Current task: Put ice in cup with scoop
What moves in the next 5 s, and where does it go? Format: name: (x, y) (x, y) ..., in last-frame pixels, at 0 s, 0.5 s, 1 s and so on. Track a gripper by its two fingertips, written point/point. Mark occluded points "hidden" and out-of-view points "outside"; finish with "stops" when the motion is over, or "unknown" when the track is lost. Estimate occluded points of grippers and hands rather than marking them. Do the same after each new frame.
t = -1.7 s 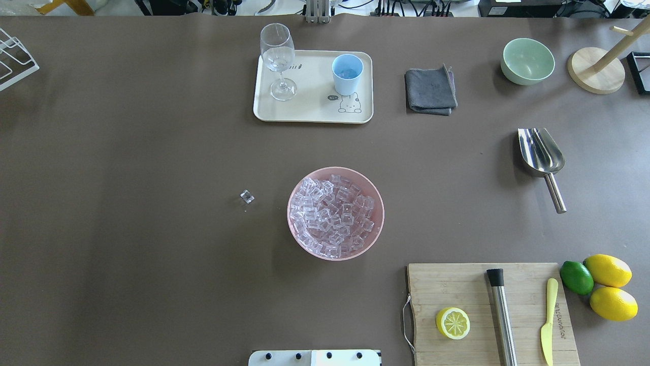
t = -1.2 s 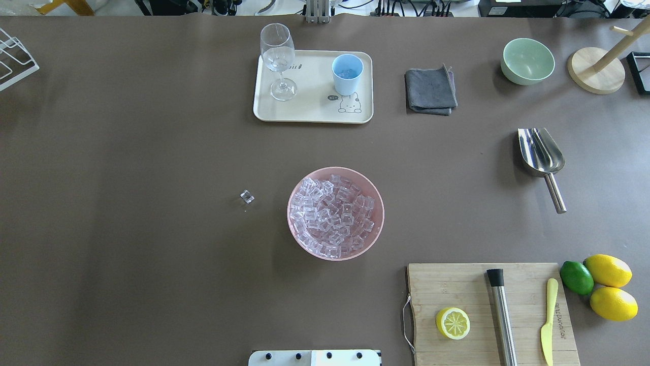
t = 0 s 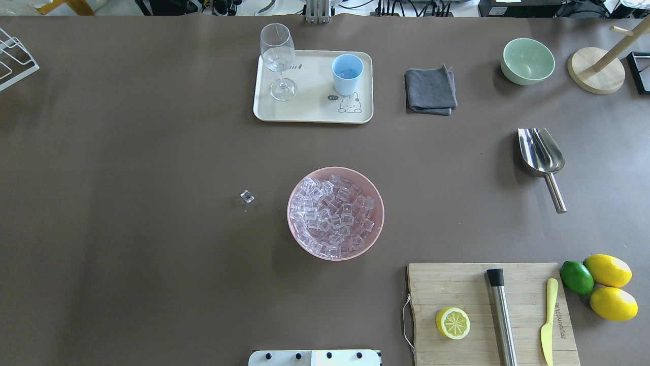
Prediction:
robot's left gripper: outside outside outside outside (12, 133)/(27, 157) (59, 141)/(70, 168) (102, 152)/(112, 183) (140, 172)/(145, 207) (181, 173)/(181, 210) (204, 170)/(203, 208) (236, 184)/(234, 224)
robot's right gripper: outside outside outside (617, 153)/outside (566, 165)/(607, 163) (555, 176)/(593, 174) (545, 191)/(583, 190) (541, 199)/(575, 198) (538, 199)/(566, 199) (539, 202)/(561, 202) (546, 205)/(556, 205)

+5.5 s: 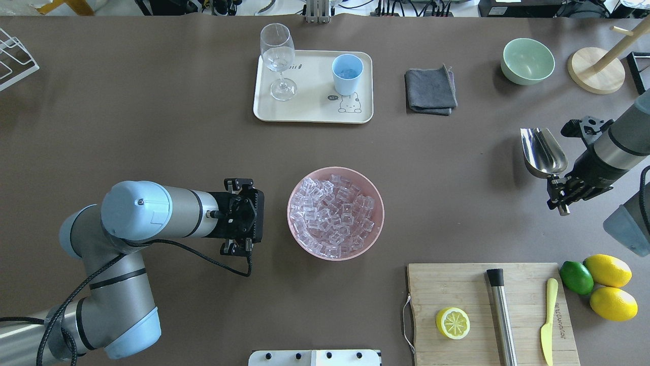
metal ice scoop: (546, 164) (556, 145) (568, 135) (582, 131) (578, 139) (560, 157) (540, 173) (505, 180) (434, 211) (424, 220) (413, 221)
robot's left gripper: (258, 197)/(255, 237) (259, 197)/(257, 236) (268, 187)/(267, 225) (275, 185)/(273, 223) (269, 184)/(267, 222) (268, 182)/(267, 219) (270, 185)/(267, 223) (278, 180)/(275, 218) (281, 178)/(277, 216) (277, 172)/(273, 210) (276, 174)/(272, 212)
robot's right gripper: (549, 207)/(557, 207) (561, 196)/(569, 195) (604, 164)/(611, 159) (640, 160)/(644, 152) (648, 173)/outside (622, 197)/(624, 186) (618, 203)/(621, 192) (570, 214)/(575, 204) (499, 241)/(503, 231) (484, 262)/(487, 250) (462, 249)/(467, 237)

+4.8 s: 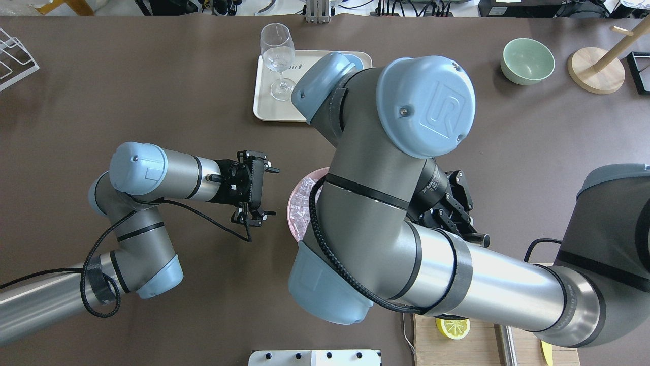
metal ice scoop: (418, 225) (404, 216) (391, 211) (381, 210) (375, 211) (369, 213) (364, 214) (360, 215) stops
robot's left gripper: (276, 173)/(272, 211) (277, 181)/(272, 219) (276, 189)/(271, 227) stops
robot's right gripper: (471, 255)/(475, 243) (459, 245)/(463, 233) (445, 236)/(450, 225) (434, 232)/(439, 222) (426, 236)/(430, 226) (418, 235)/(422, 225) (410, 232)/(414, 222) (405, 229)/(408, 220) (410, 230)/(412, 221) (410, 229)/(412, 220) (405, 227)/(406, 218)

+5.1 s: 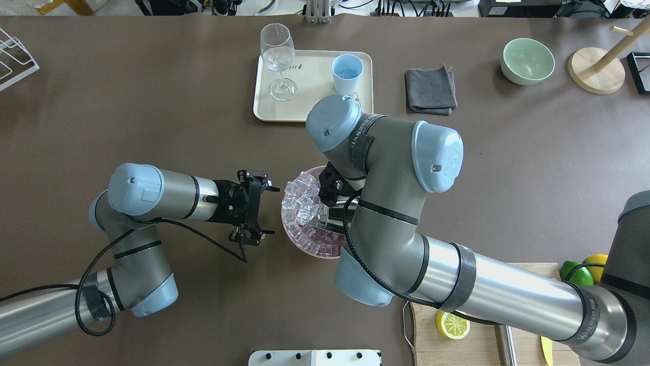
metal ice scoop: (357, 217) (358, 217) (358, 217) (356, 217) (351, 219) (349, 221) (348, 225) (352, 219) (365, 192) (385, 157) (402, 124)
clear ice cube: (292, 188) (294, 189) (294, 190) (287, 190) (263, 223) stops
clear ice cube: hidden hidden hidden (297, 221) (298, 224) (294, 230) (284, 258) (274, 290) stops
clear ice cube: hidden hidden hidden hidden (311, 211) (307, 216) (304, 220) (308, 213) (324, 181) (352, 138) (378, 96)
clear ice cube: hidden hidden hidden hidden (310, 224) (306, 227) (303, 233) (306, 225) (322, 192) (347, 146) (371, 101)
robot's left gripper: (276, 192)/(271, 230) (276, 192)/(271, 230) (276, 192)/(271, 230) (276, 192)/(271, 230) (277, 192)/(272, 230) (278, 192)/(273, 230) (278, 192)/(272, 230) (276, 193)/(270, 231) (270, 200)/(263, 238) (270, 200)/(262, 239) (253, 196)/(247, 235)
robot's right gripper: (405, 227)/(406, 218) (408, 228)/(409, 219) (409, 229)/(410, 220) (404, 228)/(404, 219) (402, 228)/(402, 219) (400, 231)/(399, 222) (400, 237)/(399, 227) (406, 233)/(405, 223) (419, 215)/(419, 206) (431, 187)/(436, 179) (426, 161)/(434, 156)

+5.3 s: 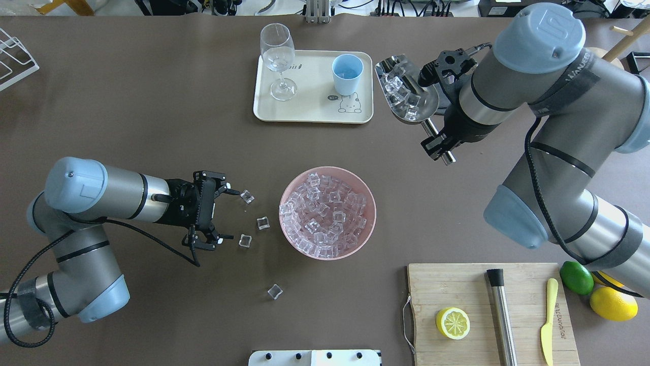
metal ice scoop: (412, 103) (393, 97) (374, 90) (360, 86) (359, 73) (357, 65) (356, 78) (351, 84) (342, 77) (344, 77) (352, 81)
clear ice cube: (396, 68) (381, 66) (366, 64) (355, 63) (355, 50) (354, 37) stops
clear ice cube: (387, 70) hidden hidden hidden hidden hidden (365, 36) (365, 36) hidden hidden (365, 36)
robot's left gripper: (236, 195)/(230, 234) (171, 189)/(167, 229) (92, 166)/(96, 205) outside/(8, 185) outside outside outside outside stops
robot's right gripper: (433, 156)/(441, 151) (415, 139)/(423, 136) (380, 121)/(390, 121) (363, 126)/(373, 127) (357, 107)/(367, 109) (358, 97)/(368, 99) (356, 115)/(366, 117) (351, 119)/(361, 122) (336, 109)/(345, 113) (342, 107)/(351, 112) (349, 109)/(358, 114)

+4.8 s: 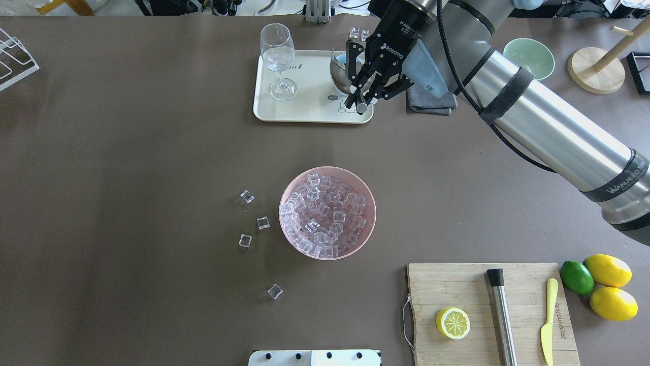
metal ice scoop: (348, 79) (358, 84) (401, 110) (447, 138) (480, 162) (477, 176) (474, 185) stops
robot's right gripper: (347, 108)/(356, 113) (357, 115)/(366, 119) (416, 135)/(425, 135) (474, 173)/(483, 173) (488, 211)/(498, 211) (481, 226)/(490, 226) (478, 231)/(487, 231) (475, 231)/(486, 231) (466, 226)/(495, 226) (486, 193)/(523, 190) (514, 172)/(552, 168)

